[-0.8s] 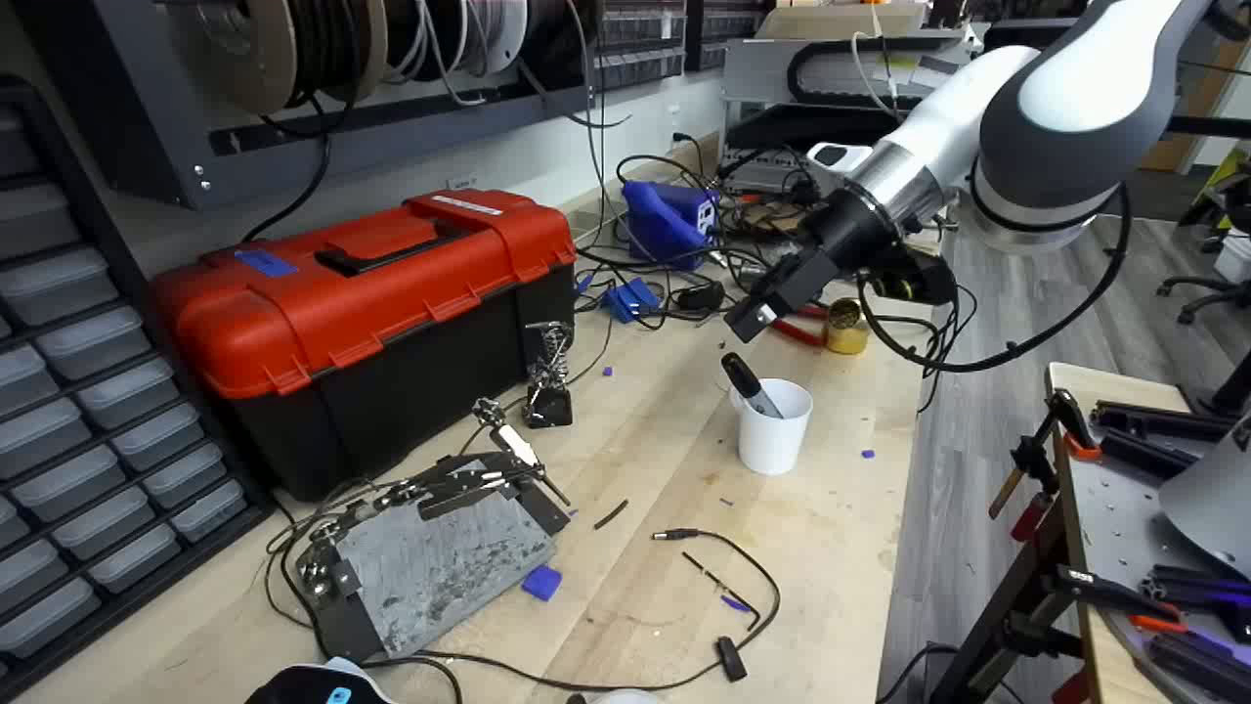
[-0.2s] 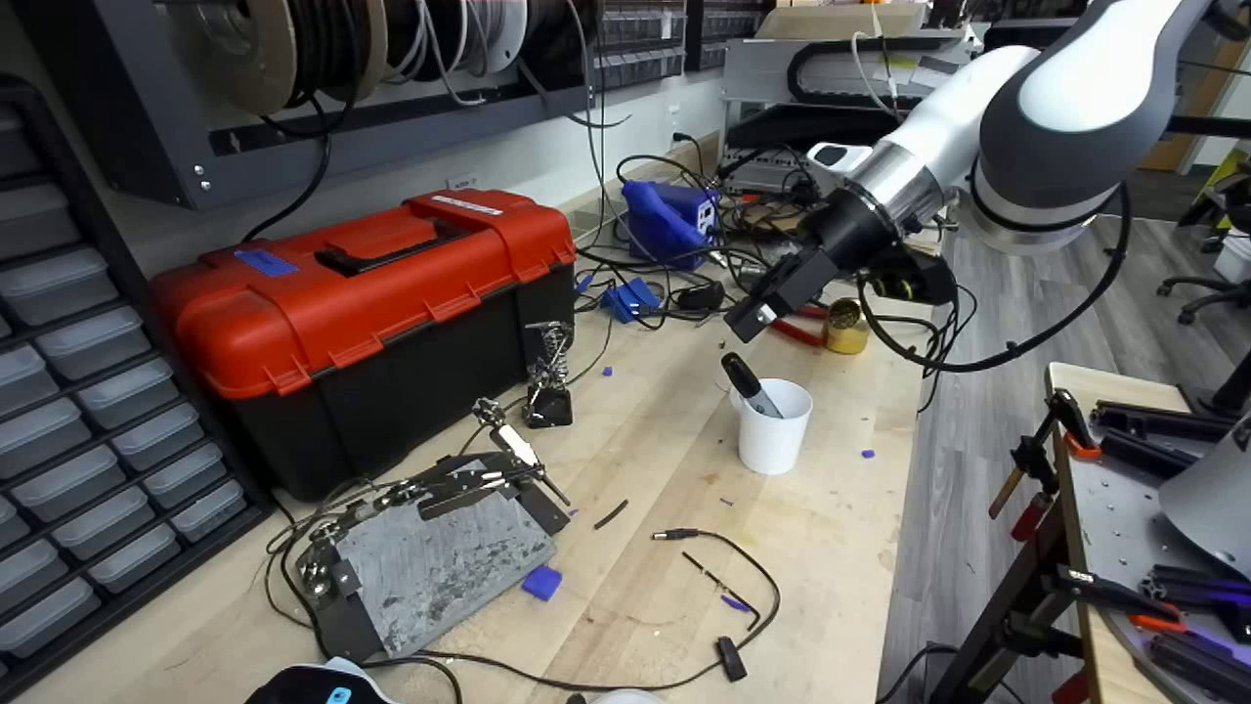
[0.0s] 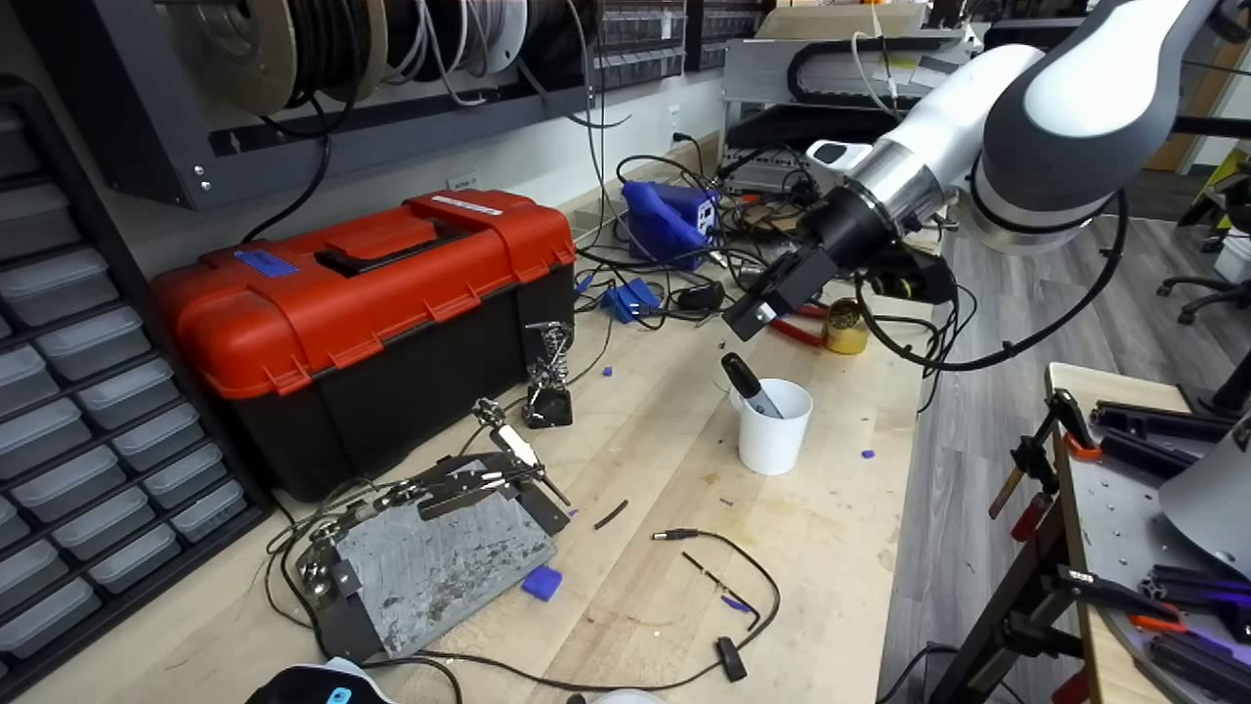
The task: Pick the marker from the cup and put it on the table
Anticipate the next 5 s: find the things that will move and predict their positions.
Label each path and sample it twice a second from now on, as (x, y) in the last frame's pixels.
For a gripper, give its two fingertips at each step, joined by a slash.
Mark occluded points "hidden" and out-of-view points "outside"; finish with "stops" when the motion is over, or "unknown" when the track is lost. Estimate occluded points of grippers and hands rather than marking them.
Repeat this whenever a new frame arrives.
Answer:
gripper: (729, 323)/(738, 334) (725, 313)/(732, 323) (724, 299)/(726, 311) (735, 290)/(732, 306) (754, 291)/(756, 306) (766, 311)/(780, 330) (766, 326)/(798, 351) (759, 331)/(802, 356) (740, 340)/(787, 368) (732, 360)/(782, 390) (726, 379)/(766, 405)

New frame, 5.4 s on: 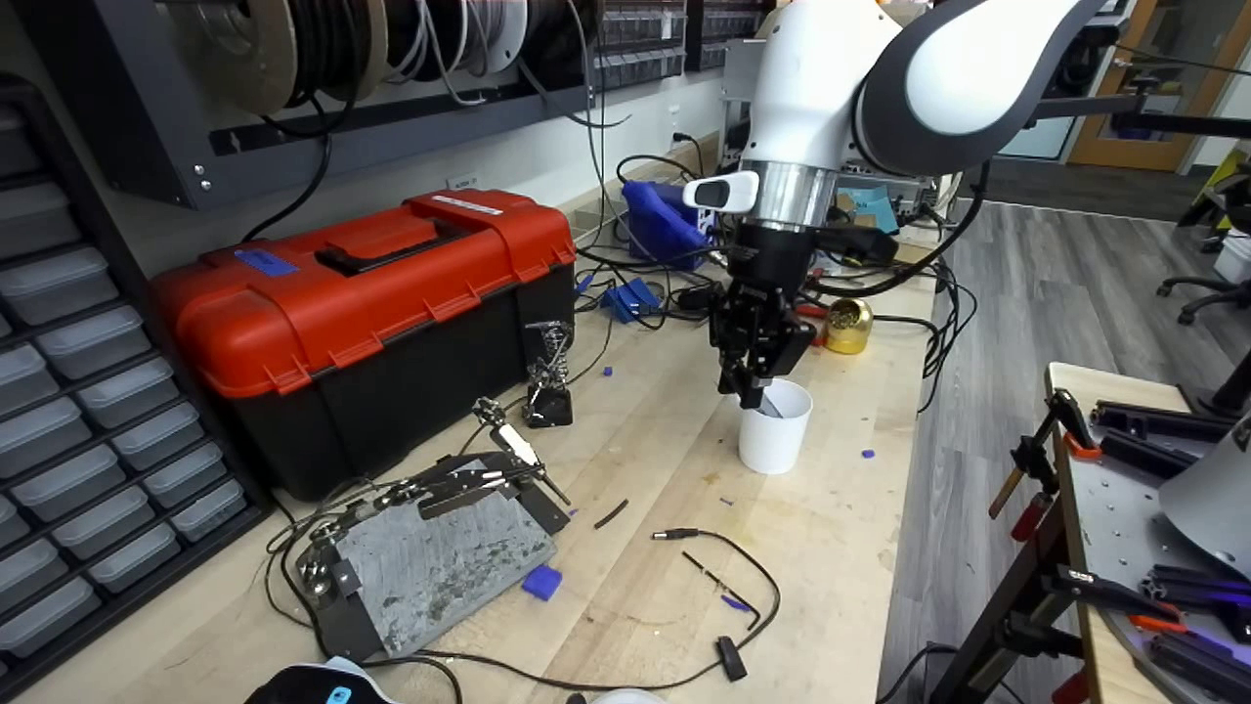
grey marker with black cap: (758, 399) (753, 396) (741, 380) (734, 344) (745, 312) (761, 296) (802, 336) (827, 363) (823, 376) (815, 385) (815, 387)
gripper: (728, 392)/(749, 407) (724, 390)/(737, 399) (702, 365)/(714, 374) (693, 318)/(700, 325) (683, 257)/(683, 261) (729, 280)/(730, 285) (772, 327)/(773, 333) (793, 350)/(795, 357) (786, 362)/(789, 374) (755, 343)/(760, 367) (741, 333)/(745, 360)

